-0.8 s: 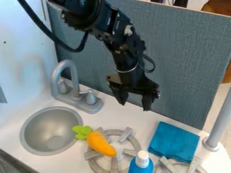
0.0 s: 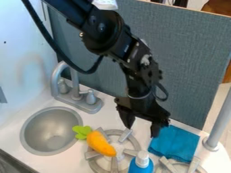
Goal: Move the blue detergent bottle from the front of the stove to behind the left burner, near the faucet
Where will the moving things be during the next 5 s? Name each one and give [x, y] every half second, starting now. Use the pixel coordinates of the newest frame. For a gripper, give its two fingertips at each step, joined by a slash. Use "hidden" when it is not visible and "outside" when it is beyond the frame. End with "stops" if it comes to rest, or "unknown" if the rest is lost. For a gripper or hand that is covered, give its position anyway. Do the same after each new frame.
blue detergent bottle: [141, 168] [141, 168] [141, 168] [142, 170] [142, 171] [144, 148] [142, 131] [132, 122] [123, 113] [115, 106] [116, 105]
black robot gripper: [129, 129]/[154, 137] [130, 138]/[156, 149] [132, 152]/[156, 165] [135, 163]/[154, 172] [135, 164]/[150, 172] [137, 135]/[151, 141] [134, 114]/[148, 118] [124, 107]/[138, 110] [115, 100]/[128, 101] [107, 92]/[120, 93] [104, 84]/[123, 84]

